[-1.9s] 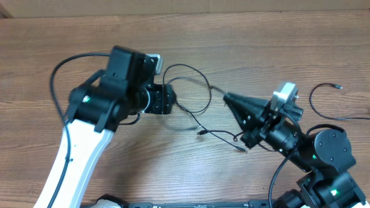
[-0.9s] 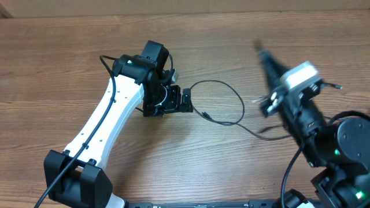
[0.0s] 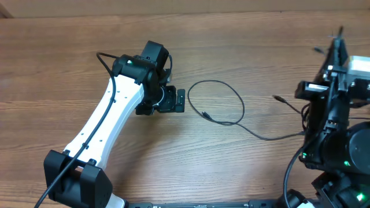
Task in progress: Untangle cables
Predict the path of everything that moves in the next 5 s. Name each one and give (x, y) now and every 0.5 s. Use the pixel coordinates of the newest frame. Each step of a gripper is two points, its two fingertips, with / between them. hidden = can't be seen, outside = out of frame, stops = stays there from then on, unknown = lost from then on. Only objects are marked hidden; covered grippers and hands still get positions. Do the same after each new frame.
black USB cable: (315, 81) (291, 114) (292, 121) (293, 128) (314, 95) (306, 66) (324, 48) (324, 49) stops
robot's right gripper: (336, 45)/(336, 45) (326, 70)/(326, 70) (295, 90)/(295, 90) (324, 88)/(324, 88) (359, 53)/(359, 53) outside outside (276, 21)/(301, 22) (292, 15)/(323, 21) (252, 72)/(276, 88) (228, 111)/(240, 133)

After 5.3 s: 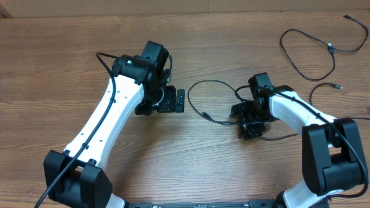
black USB cable: (234, 114) (236, 111) (237, 93) (236, 87) stops
robot's right gripper: (233, 118)/(242, 137) (237, 122)/(237, 122) (247, 96)/(247, 96) (231, 48)/(231, 48) (267, 54)/(292, 69) (283, 68)/(298, 91) (281, 77)/(289, 92) (276, 81)/(276, 81) (268, 54)/(280, 65) (264, 70)/(277, 88) (270, 68)/(270, 68)

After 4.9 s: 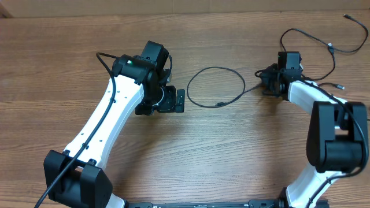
black USB cable: (234, 86) (232, 92) (231, 98) (233, 102) (241, 97) (252, 88) (258, 84) stops
robot's right gripper: (268, 76)/(268, 76) (252, 53)/(252, 53) (238, 80)/(262, 83) (244, 103)/(268, 113) (262, 108)/(262, 109) (288, 92)/(288, 92) (272, 84)/(293, 92) (323, 6)/(356, 24) outside (330, 45)/(365, 55) outside

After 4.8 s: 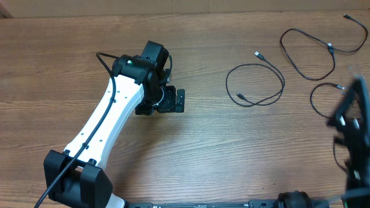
robot's right gripper: (359, 79)/outside outside outside outside (305, 113)/(330, 119) (285, 112)/(308, 120) (280, 112)/(302, 120) stops

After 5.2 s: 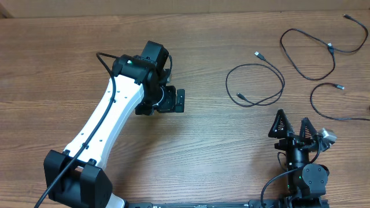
robot's left gripper: (155, 112)/(184, 109) (155, 112)/(184, 109) (155, 112)/(184, 109) (155, 112)/(184, 109) (155, 112)/(184, 109) (155, 112)/(184, 109) (131, 102)/(160, 95) (102, 110)/(136, 104) (78, 164)/(117, 171) outside outside
robot's right gripper: (281, 111)/(304, 119) (275, 112)/(297, 118) (269, 115)/(299, 116) stops

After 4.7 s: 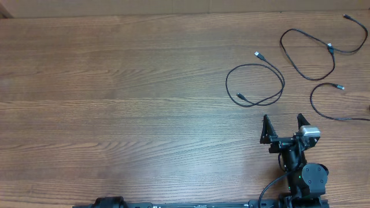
robot's left gripper: outside outside outside (68, 177)/(108, 180) (96, 117)/(129, 121) (107, 117)/(136, 120) (108, 121)/(137, 122) stops

